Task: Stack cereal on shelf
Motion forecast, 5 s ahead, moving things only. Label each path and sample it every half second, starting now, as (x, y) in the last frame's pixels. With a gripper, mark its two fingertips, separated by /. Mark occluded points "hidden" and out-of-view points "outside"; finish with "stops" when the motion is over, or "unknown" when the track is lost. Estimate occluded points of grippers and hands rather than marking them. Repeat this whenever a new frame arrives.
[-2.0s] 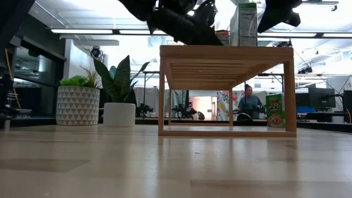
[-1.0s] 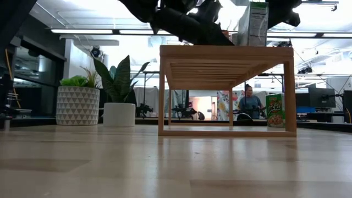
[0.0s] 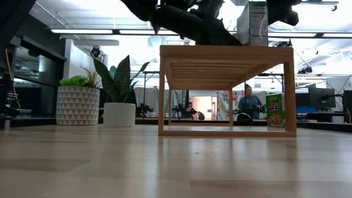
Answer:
robot's left gripper: (240, 47)/(240, 47) (240, 51)/(240, 51) (215, 59)/(215, 59) outside outside stops
robot's right gripper: (258, 29)/(258, 29) (258, 28)/(258, 28) (263, 30)/(263, 30) (255, 33)/(255, 34) (265, 71)/(277, 71) (269, 89)/(283, 85) (269, 98)/(283, 93) (266, 95)/(280, 92) (266, 91)/(281, 87) (264, 92)/(280, 89) (266, 95)/(282, 91)

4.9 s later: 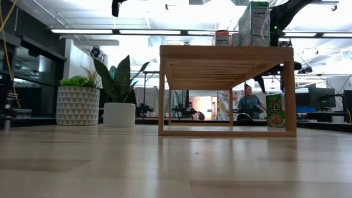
green Apple Jacks cereal box: (277, 110) (278, 110) (278, 110) (277, 110) (273, 98) (262, 63) (245, 26) (226, 11) (207, 3) hidden hidden
robot's right gripper: (263, 93)/(280, 90) (270, 98)/(285, 93) (270, 100)/(285, 96) (272, 99)/(282, 96) (270, 93)/(279, 90) (257, 60)/(265, 58) (240, 16)/(247, 17) (230, 2)/(236, 5) outside outside outside

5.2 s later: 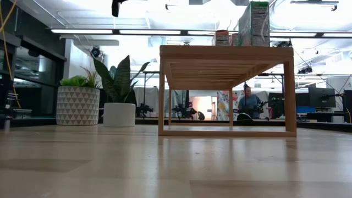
green Apple Jacks cereal box: hidden (201, 1) (211, 15) (217, 25) (217, 27) (220, 28) (224, 28) stops
robot's left gripper: outside outside outside outside outside outside outside outside (171, 8)/(171, 8) (202, 27)/(202, 27) (209, 37)/(209, 37)
robot's right gripper: outside outside (220, 11)/(219, 16) (220, 12)/(219, 18) (219, 13)/(218, 19) (219, 11)/(219, 19) (218, 3)/(217, 12) outside outside (239, 1)/(239, 1) (236, 9)/(236, 9)

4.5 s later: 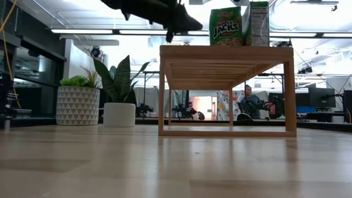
green Apple Jacks cereal box: (226, 29) (226, 29) (226, 29) (228, 28) (229, 27) (229, 27) (228, 26) (229, 25) (231, 24) stops
robot's left gripper: (202, 27)/(202, 27) (209, 37)/(209, 37) (211, 33)/(211, 33) (208, 38)/(208, 38) (209, 37)/(209, 37) (211, 36)/(211, 36) (214, 33)/(214, 33) (217, 29)/(217, 29) (221, 22)/(221, 22) (217, 28)/(217, 28) (216, 55)/(216, 55)
robot's right gripper: (239, 1)/(239, 1) (236, 9)/(236, 9) (232, 20)/(232, 20) (231, 22)/(231, 22) (236, 15)/(236, 15) outside outside outside (229, 4)/(229, 4) stops

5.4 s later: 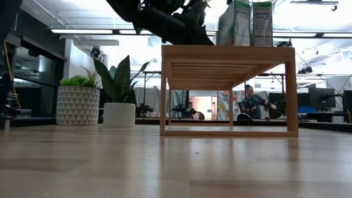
robot's left gripper: (221, 59)/(221, 59) (218, 60)/(218, 60) (209, 50)/(209, 50) outside (111, 8)/(111, 8) (97, 26)/(97, 26) (95, 26)/(95, 26) (95, 26)/(95, 26) (96, 27)/(96, 27) (96, 35)/(96, 35) (96, 35)/(96, 35)
robot's right gripper: (229, 5)/(229, 5) (228, 5)/(228, 5) (229, 6)/(229, 6) (229, 5)/(229, 5) outside outside outside outside outside outside (289, 21)/(289, 21)

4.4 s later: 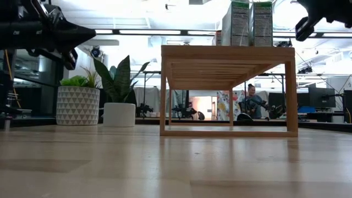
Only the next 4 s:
robot's right gripper: outside (290, 17)/(290, 17) (278, 43)/(278, 43) (278, 47)/(278, 47) stops

